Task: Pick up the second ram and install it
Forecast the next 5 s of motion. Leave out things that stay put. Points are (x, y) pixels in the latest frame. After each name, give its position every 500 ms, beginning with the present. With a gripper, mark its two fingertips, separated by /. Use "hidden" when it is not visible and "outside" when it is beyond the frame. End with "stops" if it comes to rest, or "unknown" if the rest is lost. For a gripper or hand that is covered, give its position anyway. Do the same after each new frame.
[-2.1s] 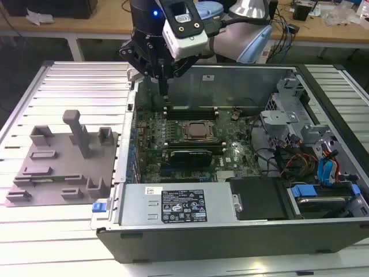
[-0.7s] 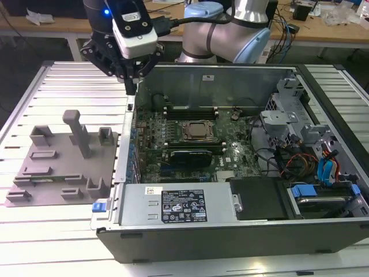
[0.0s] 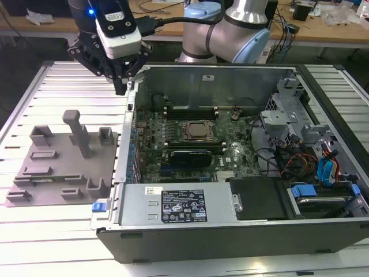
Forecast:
gripper: (118, 94)/(118, 94) (107, 94)/(107, 94) (93, 94)/(93, 94) (78, 94)/(78, 94) (61, 95)/(61, 95) (50, 95)/(50, 95) (36, 95)/(36, 95) (28, 96)/(28, 96) (22, 107)/(22, 107) (18, 115)/(18, 115) (18, 115)/(18, 115)

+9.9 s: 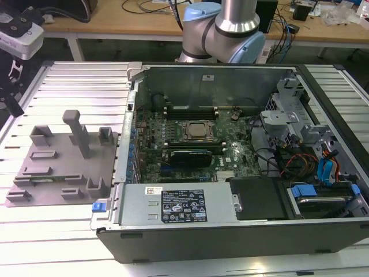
gripper: (12, 115)/(12, 115) (12, 115)/(12, 115) (11, 115)/(11, 115) (10, 116)/(10, 116) (9, 117)/(9, 117) (9, 117)/(9, 117) (10, 116)/(9, 117) (13, 112)/(5, 122) (15, 115)/(7, 125) (17, 119)/(10, 130) (20, 124)/(13, 135)

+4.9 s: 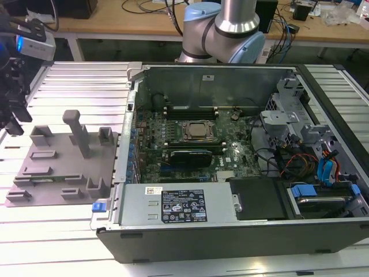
gripper: (20, 123)/(12, 133) (22, 127)/(15, 137) (24, 130)/(17, 141) (25, 133)/(19, 143) (27, 136)/(21, 147) (29, 139)/(22, 149) (30, 141)/(24, 151) (32, 144)/(26, 155) (34, 148)/(28, 158) (36, 151)/(30, 161) (38, 155)/(32, 165)

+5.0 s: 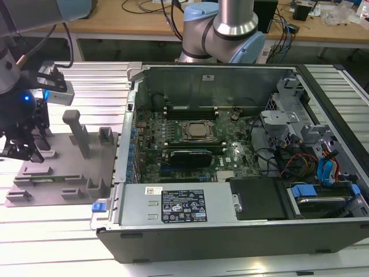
gripper: (38, 155)/(32, 165) (39, 157)/(34, 167) (41, 160)/(36, 170) (43, 162)/(37, 172) (44, 164)/(39, 174) (45, 167)/(40, 177) (47, 170)/(42, 179) (46, 177)/(42, 187) (47, 180)/(43, 191) (47, 181)/(43, 191) (45, 185)/(45, 186)

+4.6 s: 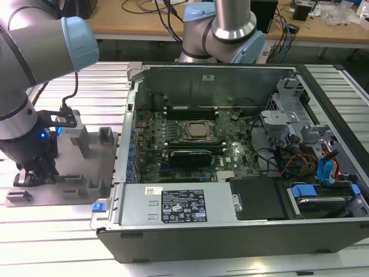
gripper: (47, 181)/(43, 190) (45, 185)/(45, 186) (45, 185)/(45, 186) (45, 186)/(45, 187) (45, 186)/(45, 187) (45, 186)/(45, 187) (45, 186)/(45, 187) (45, 186)/(45, 187) (44, 184)/(43, 185) (43, 183)/(42, 183) (42, 181)/(42, 182)

